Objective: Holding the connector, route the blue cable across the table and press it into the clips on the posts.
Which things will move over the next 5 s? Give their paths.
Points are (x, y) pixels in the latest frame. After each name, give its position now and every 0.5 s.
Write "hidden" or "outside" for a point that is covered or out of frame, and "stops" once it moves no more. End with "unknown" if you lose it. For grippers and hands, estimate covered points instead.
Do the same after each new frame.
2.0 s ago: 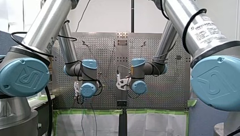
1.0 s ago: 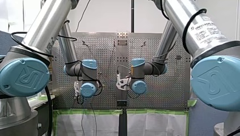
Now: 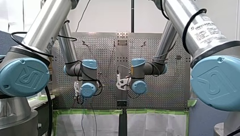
blue cable with connector: (89, 115) (89, 115) (89, 115) (89, 115) (89, 115) (89, 115) (89, 115) (89, 114) (88, 114) (88, 112) (87, 109)
robot's left gripper: (98, 82) (98, 82) (98, 82) (98, 82) (98, 82) (98, 82) (98, 82) (98, 82) (94, 82) (93, 78) (93, 76)
robot's right gripper: (128, 81) (128, 81) (128, 81) (128, 81) (128, 81) (128, 81) (128, 81) (128, 81) (128, 86) (129, 91) (124, 79)

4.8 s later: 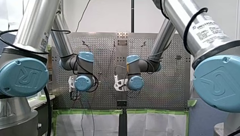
blue cable with connector: (87, 111) (86, 107) (85, 102) (84, 98) (81, 96) (78, 94) (78, 93) stops
robot's left gripper: (94, 80) (91, 69) (88, 60) (85, 52) (81, 46) (78, 44) (77, 43) (74, 41) (74, 43) stops
robot's right gripper: (127, 85) (120, 69) (116, 59) (111, 55) (107, 51) (105, 50) (102, 46) (101, 40) (100, 37) (99, 40) (100, 41)

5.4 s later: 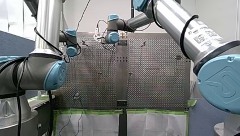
blue cable with connector: (76, 93) (76, 93) (76, 93) (77, 93) (78, 92) (78, 93) (77, 93) (76, 93) (77, 93) (79, 92) (80, 92)
robot's left gripper: (77, 45) (76, 45) (76, 42) (74, 40) (75, 42) (77, 44) (77, 44) (77, 45) (76, 47) (77, 46) (79, 45)
robot's right gripper: (102, 41) (104, 41) (103, 38) (100, 35) (98, 41) (101, 42) (104, 42) (106, 41) (106, 42) (105, 44) (106, 44)

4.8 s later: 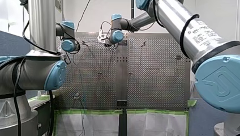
blue cable with connector: (81, 92) (80, 91) (80, 91) (80, 91) (80, 91) (79, 91) (78, 91) (78, 90) (78, 91) (77, 92) (76, 92)
robot's left gripper: (78, 45) (80, 43) (85, 41) (89, 40) (92, 42) (93, 46) (92, 45) (91, 43) (91, 46) (90, 61) (87, 69)
robot's right gripper: (106, 44) (106, 44) (106, 45) (106, 45) (106, 45) (106, 46) (106, 46) (106, 47) (106, 51) (107, 57) (107, 63)

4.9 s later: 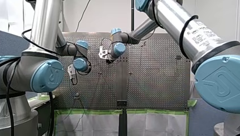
blue cable with connector: (76, 92) (75, 91) (74, 90) (73, 89) (73, 89) (73, 88) (72, 86) (73, 86) (73, 87) stops
robot's left gripper: (88, 68) (88, 70) (92, 73) (92, 77) (92, 75) (92, 71) (91, 71) (90, 73) (92, 73) (97, 72) (105, 72)
robot's right gripper: (107, 62) (108, 68) (111, 72) (112, 73) (114, 73) (118, 72) (120, 72) stops

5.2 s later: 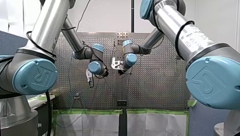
blue cable with connector: (75, 88) (76, 87) (76, 87) (76, 87) (76, 87) (76, 86) (77, 84) (77, 80) (77, 77) stops
robot's left gripper: (107, 72) (109, 72) (111, 73) (110, 73) (109, 72) (109, 66) (108, 60) (107, 50) (107, 41) (108, 44) (107, 45)
robot's right gripper: (119, 72) (119, 72) (119, 72) (119, 72) (120, 71) (119, 64) (119, 53) (119, 43) (121, 41) (123, 41) (125, 42)

